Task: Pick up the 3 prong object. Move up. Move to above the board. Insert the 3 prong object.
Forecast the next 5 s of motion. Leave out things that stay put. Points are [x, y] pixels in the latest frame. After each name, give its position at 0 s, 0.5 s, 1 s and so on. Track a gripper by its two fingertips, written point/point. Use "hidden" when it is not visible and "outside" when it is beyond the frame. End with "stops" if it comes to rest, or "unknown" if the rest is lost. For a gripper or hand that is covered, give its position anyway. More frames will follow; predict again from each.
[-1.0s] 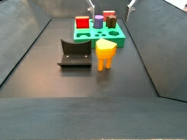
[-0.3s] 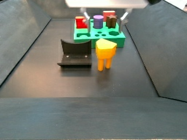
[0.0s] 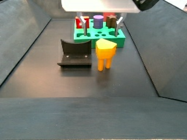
orange three-prong block: [105, 53] [105, 53] [105, 53] [105, 53] [106, 53] [106, 53] [106, 52] [105, 51] [103, 41] [100, 27] [99, 15]
gripper: [87, 35]/[113, 35] [90, 41]/[115, 42] [94, 44]/[119, 45] [94, 50]/[118, 51] [94, 52]/[117, 51] [99, 52]/[113, 52] [101, 52]/[111, 52] [99, 51]/[109, 50] [99, 40]/[110, 40] [95, 27]/[108, 27] [90, 7]/[105, 7]

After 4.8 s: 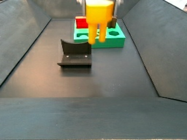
orange three-prong block: [99, 18] [99, 11] [100, 3] hidden hidden hidden hidden [105, 11] [102, 19] [101, 21] [101, 26]
gripper: [92, 16]/[106, 16] outside outside outside outside outside outside [101, 5]/[110, 5] [98, 18]/[106, 18] [97, 19]/[106, 20] [97, 25]/[105, 26]

